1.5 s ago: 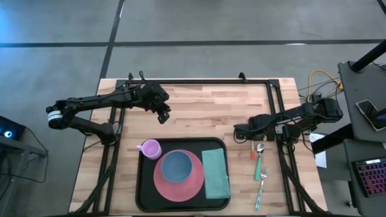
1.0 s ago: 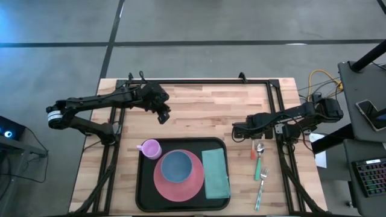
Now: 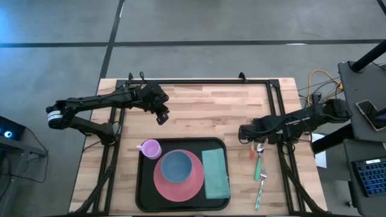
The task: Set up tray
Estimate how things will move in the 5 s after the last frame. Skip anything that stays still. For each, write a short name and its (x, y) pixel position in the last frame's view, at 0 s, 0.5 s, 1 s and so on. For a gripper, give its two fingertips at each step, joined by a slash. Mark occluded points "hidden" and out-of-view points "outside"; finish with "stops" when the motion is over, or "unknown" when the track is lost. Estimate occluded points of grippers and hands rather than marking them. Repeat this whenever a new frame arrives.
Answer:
knife with orange handle: (252, 139) (250, 137) (248, 135) (246, 136) (238, 141) (226, 149) (216, 161) (217, 167) stops
robot's left gripper: (168, 109)/(169, 111) (168, 109)/(170, 111) (169, 109)/(170, 111) (169, 109)/(170, 111) (169, 109)/(170, 111) (169, 108)/(170, 110) (169, 110)/(170, 113) (172, 121)/(173, 123) stops
robot's right gripper: (251, 140)/(254, 141) (253, 140)/(254, 140) (248, 136)/(248, 136) (246, 136)/(246, 136) (236, 141)/(236, 141) (225, 149)/(225, 149) (215, 163)/(215, 163) (217, 168)/(217, 168) (214, 170)/(217, 170) (222, 177)/(229, 178) (254, 193)/(262, 193)

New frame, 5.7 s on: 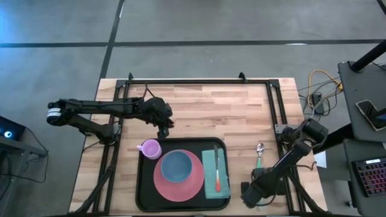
fork with pale teal handle: (261, 189) (261, 189) hidden (220, 178) (217, 176) (212, 173) (209, 170) stops
spoon with green handle: (259, 162) (258, 162) (250, 155) (250, 155) hidden hidden hidden (250, 155) stops
robot's left gripper: (174, 124)/(174, 126) (174, 124)/(175, 126) (175, 124)/(175, 126) (174, 125)/(174, 127) (167, 126)/(167, 129) (162, 129)/(162, 131) (163, 129)/(163, 131) (164, 128)/(164, 131) (164, 128)/(164, 131) (164, 127)/(165, 129) (164, 124)/(165, 127)
robot's right gripper: (259, 193)/(266, 193) (260, 190)/(261, 190) (257, 192)/(257, 192) (232, 190)/(232, 190) (210, 176)/(210, 176) (207, 171)/(211, 170) (225, 167)/(233, 169) (241, 162)/(246, 158) (253, 156)/(254, 150) (252, 154)/(251, 148) (248, 158)/(247, 151)

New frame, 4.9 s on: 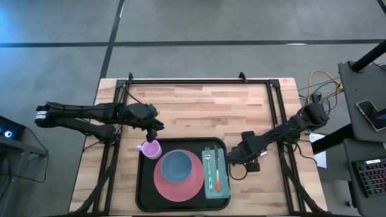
spoon with green handle: (250, 155) hidden hidden hidden hidden (235, 149) (227, 157) (221, 168) (219, 171) stops
robot's left gripper: (164, 125)/(165, 127) (167, 123)/(168, 125) (168, 125)/(169, 126) (169, 124)/(170, 126) (172, 123)/(174, 124) (175, 133)/(176, 133) (178, 142)/(179, 143) stops
robot's right gripper: (250, 156)/(249, 150) (251, 160)/(248, 153) (251, 161)/(249, 155) (249, 157)/(249, 156) (244, 151)/(243, 151) (234, 149)/(233, 149) (230, 161)/(228, 161) (222, 173)/(221, 172) stops

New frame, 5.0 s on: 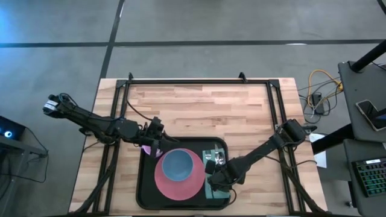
robot's right gripper: (223, 174)/(219, 173) (222, 172)/(219, 169) (219, 177)/(217, 172) (215, 170)/(213, 167) (217, 170)/(214, 168) (217, 167)/(214, 165) (218, 168)/(216, 166) (223, 173)/(221, 171) (223, 174)/(220, 171) (221, 171)/(218, 169) (228, 170)/(227, 167)

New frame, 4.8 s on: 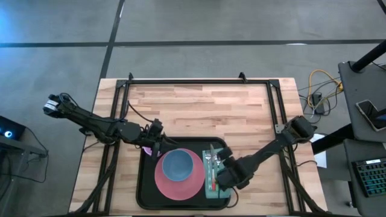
robot's left gripper: (179, 145)/(179, 146) (179, 146)/(179, 147) (175, 159)/(174, 161) (176, 150)/(175, 152) (168, 129)/(167, 131) (153, 126)/(152, 128) (147, 120)/(146, 122) (148, 119)/(148, 121) (151, 116)/(151, 118) stops
robot's right gripper: (229, 168)/(227, 165) (226, 166)/(227, 163) (222, 169)/(223, 166) (217, 158)/(217, 156) (239, 135)/(238, 133) (245, 126)/(245, 124) (248, 120)/(249, 118) (247, 126)/(247, 124) (246, 128)/(246, 126) (247, 126)/(247, 124) (253, 108)/(254, 106)

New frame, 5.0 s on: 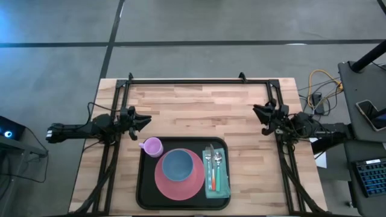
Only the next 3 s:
robot's left gripper: (152, 118)/(153, 120) (152, 118)/(153, 120) (152, 118)/(153, 120) (155, 120)/(155, 122) (157, 123)/(157, 125) (157, 125)/(158, 127) (157, 126)/(158, 128)

